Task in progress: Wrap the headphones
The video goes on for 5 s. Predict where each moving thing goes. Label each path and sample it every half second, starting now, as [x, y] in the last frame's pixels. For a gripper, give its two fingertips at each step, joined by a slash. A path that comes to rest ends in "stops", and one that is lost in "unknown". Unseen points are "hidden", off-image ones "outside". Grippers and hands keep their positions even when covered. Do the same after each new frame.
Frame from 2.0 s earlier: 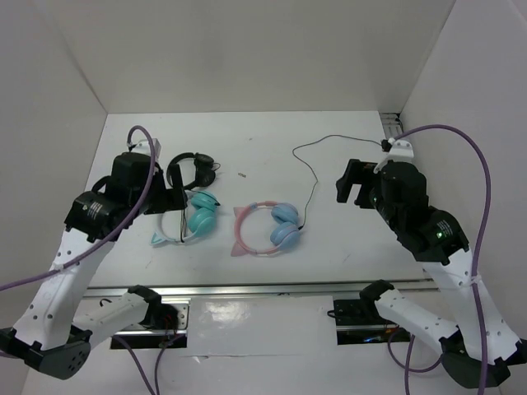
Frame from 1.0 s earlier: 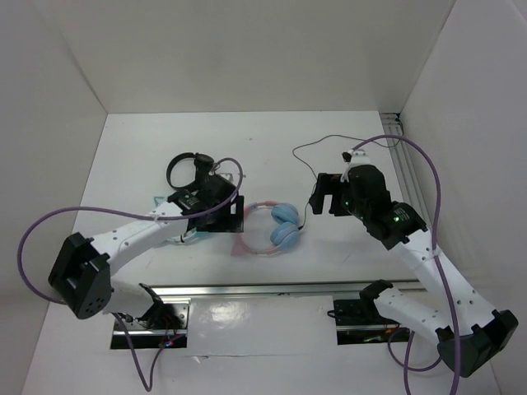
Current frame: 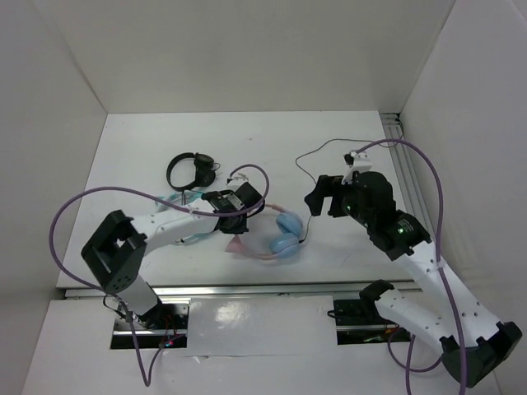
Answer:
pink and blue cat-ear headphones with cable: [268, 233] [238, 186] [215, 178] [212, 186] [247, 218] [271, 240] [276, 244] [275, 227] [261, 171] [241, 130] [224, 136]
robot's left gripper: [234, 228]/[237, 228] [194, 177]/[197, 177] [153, 176]/[157, 176] [152, 174]/[156, 174] [186, 189]/[189, 190] [259, 223]/[261, 225] [250, 212]/[252, 215] [244, 197]/[247, 200] [210, 159]/[214, 159] [197, 137]/[200, 136] [182, 142]/[184, 141]
robot's right gripper: [306, 198]/[333, 195] [294, 196]/[316, 182] [281, 190]/[299, 178] [286, 184]/[286, 184] [321, 165]/[321, 165] [308, 183]/[308, 183] [291, 198]/[291, 198] [265, 215]/[275, 201] [265, 232]/[265, 232] [252, 242]/[252, 242] [238, 261]/[238, 261]

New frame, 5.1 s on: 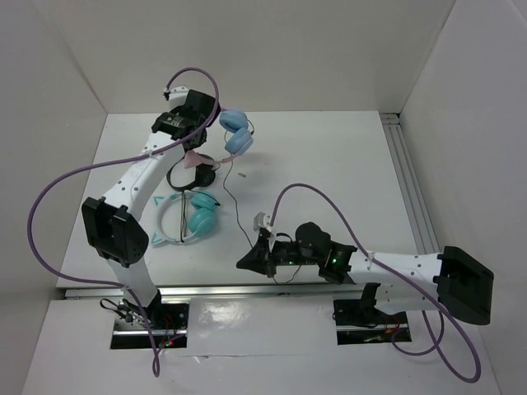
pink and blue cat-ear headphones with cable: [221, 137] [226, 136] [226, 169] [227, 177] [229, 178] [231, 178] [232, 176] [228, 173] [242, 207] [274, 243] [270, 234]
robot's left gripper: [183, 143]/[186, 142] [181, 136]/[184, 135] [185, 168]/[188, 168] [185, 173]/[188, 173] [188, 174]/[191, 174] [192, 175]/[195, 175] [192, 173]/[195, 173] [185, 163]/[188, 163] [203, 202]/[205, 202] [250, 225]/[252, 228] [244, 217]/[246, 220]
robot's right gripper: [236, 264]/[236, 264] [266, 234]/[285, 220] [274, 214]/[293, 200] [277, 198]/[292, 189] [270, 190]/[279, 183] [267, 185]/[273, 180] [267, 191]/[273, 186] [276, 189]/[276, 189] [311, 166]/[311, 166] [291, 183]/[291, 183] [276, 198]/[276, 198]

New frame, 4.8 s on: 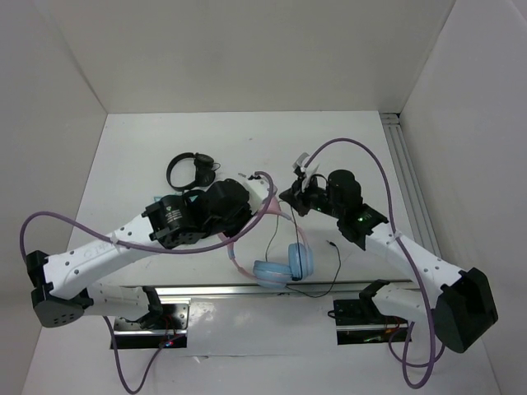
pink and blue cat-ear headphones with cable: [271, 243] [269, 221] [256, 189] [244, 144] [229, 132] [219, 149] [235, 193] [252, 219] [253, 223] [249, 204] [259, 160]
robot's left gripper: [244, 219]/[246, 222] [234, 197]/[237, 199] [213, 176]/[216, 177] [197, 148]/[200, 147] [178, 131]/[181, 130] [183, 152]/[186, 152] [214, 187]/[217, 188] [213, 203]/[215, 204] [215, 212]/[217, 214] [208, 190]/[211, 191] [215, 158]/[219, 158]
robot's right gripper: [280, 194]/[280, 194] [260, 208]/[263, 203] [246, 210]/[247, 207] [249, 242]/[249, 242] [240, 254]/[240, 254] [236, 249]/[236, 249] [260, 184]/[260, 184] [290, 169]/[290, 169] [296, 159]/[296, 159] [266, 184]/[266, 184] [241, 224]/[241, 224]

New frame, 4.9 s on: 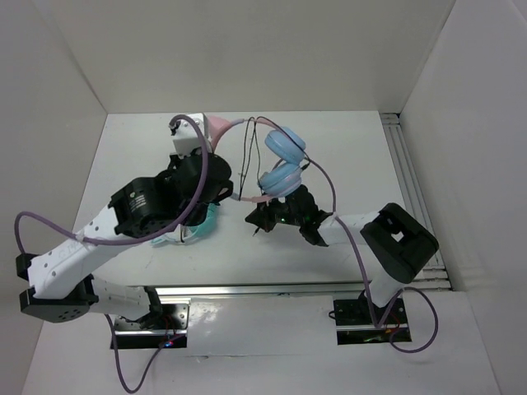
pink and blue cat-ear headphones with cable: [257, 160] [266, 157] [259, 151] [236, 143] [234, 157] [243, 205] [253, 240] [259, 254] [256, 250] [252, 235] [253, 197]
robot's left gripper: [210, 161]/[214, 161] [224, 157]/[228, 157] [214, 155]/[217, 154] [188, 151]/[191, 150] [191, 156]/[194, 156] [215, 195]/[218, 196] [229, 218]/[231, 219] [233, 229]/[235, 231] [231, 222]/[233, 224] [217, 213]/[219, 214] [231, 184]/[234, 185]
robot's right gripper: [245, 219]/[245, 219] [241, 229]/[243, 226] [245, 231]/[245, 231] [242, 241]/[243, 240] [223, 264]/[223, 263] [244, 226]/[245, 225] [271, 219]/[271, 218] [278, 215]/[278, 215] [285, 209]/[290, 205] [298, 199]/[314, 193] [310, 189]/[336, 188]

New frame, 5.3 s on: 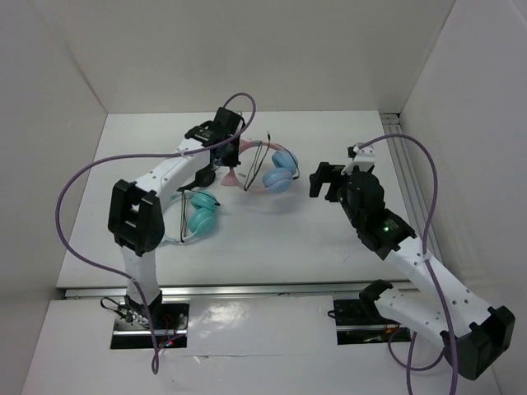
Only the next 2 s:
robot's left gripper: [232, 165]/[234, 165] [236, 165]/[238, 165] [229, 169]/[235, 168] [222, 154]/[246, 150] [147, 167]/[178, 163]
robot's right gripper: [312, 175]/[341, 176] [315, 184]/[343, 181] [313, 189]/[341, 185] [311, 190]/[339, 185] [342, 174]/[374, 171]

